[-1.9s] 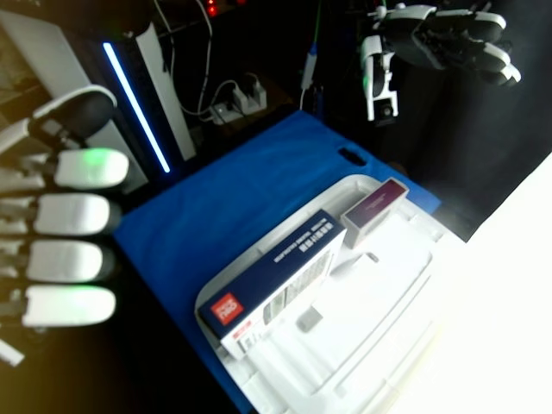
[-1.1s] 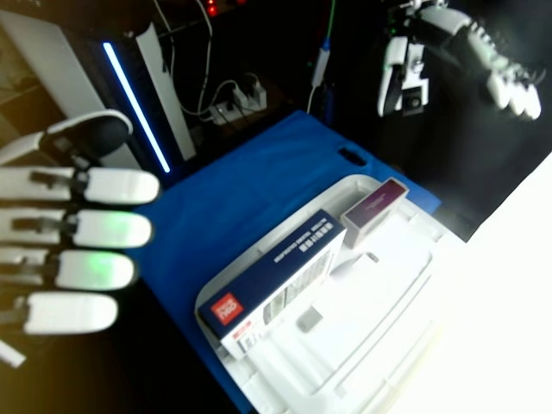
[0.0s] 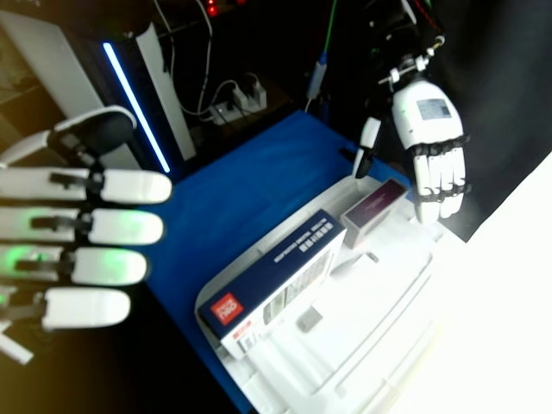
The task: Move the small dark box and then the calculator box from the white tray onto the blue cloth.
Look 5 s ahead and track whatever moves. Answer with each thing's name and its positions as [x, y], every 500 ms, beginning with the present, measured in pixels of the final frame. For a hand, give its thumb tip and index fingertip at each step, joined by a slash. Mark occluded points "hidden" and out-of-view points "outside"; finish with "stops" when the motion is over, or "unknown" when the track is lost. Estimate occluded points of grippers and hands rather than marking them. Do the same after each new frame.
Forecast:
small maroon and white mouse box: [374, 212] [374, 212] [367, 202] [375, 154] [314, 120] [278, 128] [267, 137] [270, 157] [273, 171] stops
left robot hand: [132, 122]/[171, 187] [132, 122]/[172, 187] [130, 120]/[172, 188] [134, 118]/[179, 185] [137, 122]/[181, 188] [139, 123]/[176, 186] [141, 123]/[175, 183] [142, 124]/[176, 184] [170, 152]/[219, 211] [229, 201]/[315, 257] [251, 223]/[330, 292]
right robot hand: [357, 177]/[427, 222] [356, 185]/[412, 231] [370, 179]/[386, 210] [381, 126]/[397, 160] [328, 100]/[331, 130] [293, 111]/[291, 141] [282, 122]/[280, 153] [284, 128]/[285, 163] [288, 128]/[300, 165] [289, 122]/[317, 153] [294, 117]/[335, 130]

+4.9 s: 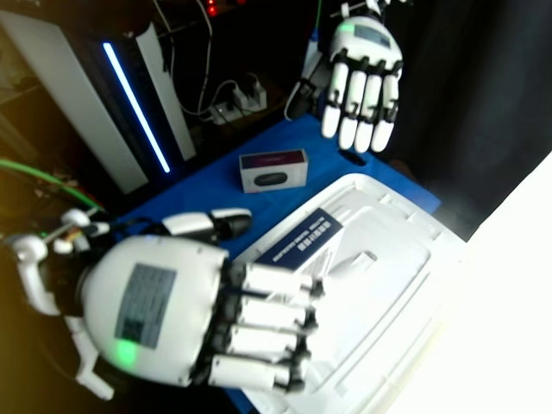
navy and white calculator box: [272, 282] [272, 282] [269, 278] [260, 265] [246, 238] [217, 237] [210, 210] [202, 183] [192, 176] [192, 179] [198, 184]
left robot hand: [249, 220]/[331, 290] [256, 236]/[324, 302] [251, 254]/[300, 305] [240, 250]/[281, 291] [221, 219]/[269, 253] [191, 204]/[234, 243] [181, 176]/[223, 210] [173, 143]/[213, 173] [169, 134]/[203, 162] [175, 141]/[214, 164] [185, 147]/[236, 162]
right robot hand: [291, 118]/[328, 136] [309, 112]/[364, 105] [341, 111]/[425, 87] [355, 116]/[448, 98] [361, 121]/[459, 112] [354, 122]/[456, 119] [353, 128]/[453, 127] [353, 130]/[451, 132] [352, 131]/[450, 133] stops

